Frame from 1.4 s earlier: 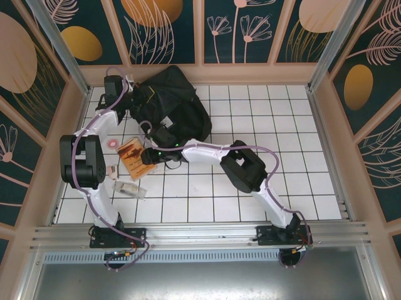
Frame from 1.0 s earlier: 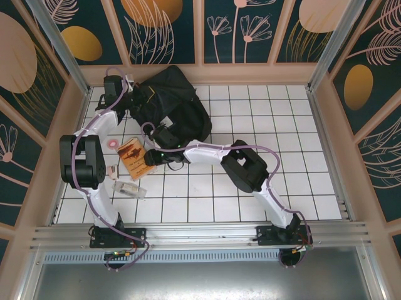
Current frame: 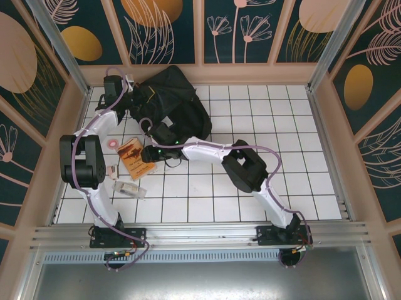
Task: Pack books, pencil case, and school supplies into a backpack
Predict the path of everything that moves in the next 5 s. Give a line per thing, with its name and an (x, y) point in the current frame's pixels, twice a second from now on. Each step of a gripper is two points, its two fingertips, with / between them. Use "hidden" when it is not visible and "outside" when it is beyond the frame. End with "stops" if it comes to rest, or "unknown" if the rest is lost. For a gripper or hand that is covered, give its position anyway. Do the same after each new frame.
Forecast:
black backpack: (170, 106) (170, 106) (170, 106) (170, 106) (170, 106) (170, 106) (170, 106) (165, 105) (164, 106) (165, 109) (167, 113)
orange paperback book: (136, 159) (135, 159) (134, 160) (131, 160) (127, 161) (130, 161) (130, 161) (131, 161) (143, 165) (168, 171) (187, 171)
left gripper: (154, 94)/(152, 96) (154, 94)/(152, 96) (154, 94)/(152, 96) (154, 94)/(152, 96) (154, 94)/(152, 97) (154, 94)/(152, 97) (154, 94)/(152, 97) (151, 84)/(149, 87) (150, 87)/(147, 91) (150, 96)/(148, 99) (155, 108)/(154, 112)
right gripper: (142, 154)/(148, 160) (141, 156)/(147, 162) (140, 159)/(146, 164) (139, 159)/(145, 164) (139, 159)/(144, 164) (143, 158)/(148, 163) (144, 155)/(150, 161) (124, 154)/(131, 161) (138, 166)/(144, 172) (167, 173)/(172, 178) (194, 171)/(198, 176)

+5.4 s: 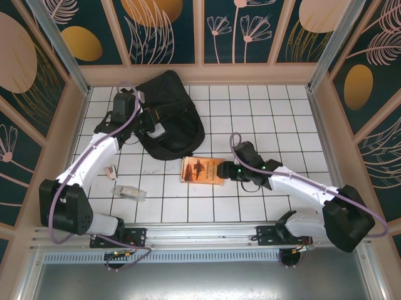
black backpack: (168, 118) (167, 122) (166, 124) (166, 125) (165, 126) (165, 126) (165, 127) (154, 127) (148, 130) (148, 132) (155, 134)
orange paperback book: (203, 171) (202, 173) (199, 174) (195, 175) (195, 178) (195, 178) (194, 179) (187, 173) (187, 169) (193, 168) (208, 155)
pink tape roll: hidden hidden hidden (112, 142) hidden hidden (112, 142) (112, 142) hidden hidden (126, 154)
left gripper: (159, 119)/(159, 122) (158, 122)/(157, 125) (167, 129)/(166, 132) (176, 139)/(175, 143) (173, 136)/(172, 139) (172, 137)/(172, 140) (173, 142)/(173, 146) (173, 143)/(172, 146) (173, 142)/(173, 146) (174, 141)/(174, 145) (176, 126)/(175, 130)
right gripper: (217, 169)/(221, 173) (222, 176)/(230, 184) (219, 174)/(227, 185) (213, 167)/(220, 178) (211, 167)/(221, 177) (203, 175)/(214, 187) (197, 175)/(208, 189) (191, 169)/(200, 180) (189, 164)/(197, 173) (196, 164)/(201, 170) (211, 153)/(213, 157)

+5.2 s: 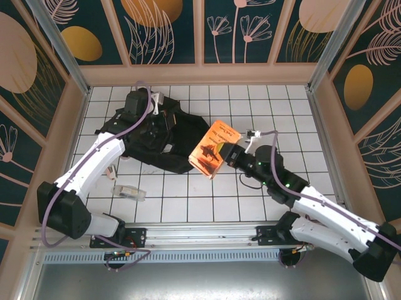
black backpack: (158, 134) (159, 124) (160, 114) (176, 123) (184, 128) (191, 130) (194, 130) (191, 128) (180, 119) (167, 117) (155, 114)
orange paperback book: (215, 149) (217, 138) (220, 128) (223, 122) (214, 128) (197, 130) (191, 124) (190, 124) (183, 116) (171, 113) (158, 111)
left gripper: (176, 119)/(175, 122) (170, 100)/(170, 104) (165, 81)/(164, 85) (184, 100)/(183, 103) (194, 105)/(193, 109) (200, 106)/(200, 110) (201, 104)/(201, 108) (197, 99)/(196, 103) (174, 92)/(174, 96) (159, 91)/(157, 94) (143, 90)/(141, 93)
right gripper: (217, 148)/(219, 152) (219, 138)/(221, 142) (221, 127)/(223, 132) (223, 122)/(225, 127) (214, 127)/(216, 131) (200, 129)/(203, 133) (199, 120)/(202, 126) (200, 111)/(204, 122) (176, 125)/(182, 134) (154, 143)/(162, 152) (133, 161)/(142, 170)

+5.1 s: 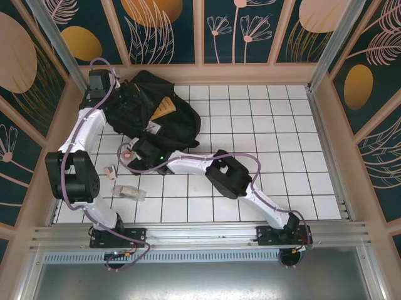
pink tape roll: (127, 155) (130, 156) (133, 156) (135, 157) hidden (168, 125) (184, 134) hidden (179, 139) stops
left gripper: (140, 89)/(138, 92) (140, 89)/(138, 92) (140, 89)/(138, 92) (141, 89)/(139, 92) (145, 89)/(143, 92) (150, 88)/(148, 91) stops
right gripper: (128, 165)/(138, 174) (129, 164)/(138, 171) (130, 162)/(138, 169) (137, 160)/(144, 167) (153, 148)/(158, 156) (158, 116)/(163, 127) (156, 129)/(166, 143) (148, 164)/(157, 177) (133, 195)/(142, 205) (125, 201)/(136, 209) (130, 200)/(139, 205)

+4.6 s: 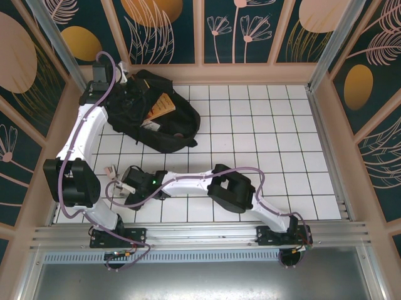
clear plastic case: (130, 193) (132, 190) hidden (164, 122) (164, 118) (166, 118) (166, 119) (167, 121) stops
small pink stapler: (111, 172) (111, 172) (111, 172) (111, 172) (111, 172) (111, 172) (111, 172) (111, 172) (108, 169) (105, 165) (107, 162)
right gripper: (125, 201)/(135, 209) (131, 199)/(140, 204) (156, 183)/(164, 190) (163, 147)/(172, 149) (161, 124)/(170, 123) (160, 124)/(172, 131) (148, 165)/(159, 175) (129, 184)/(139, 195) (113, 188)/(123, 197) (100, 189)/(112, 197) (106, 168)/(116, 177)

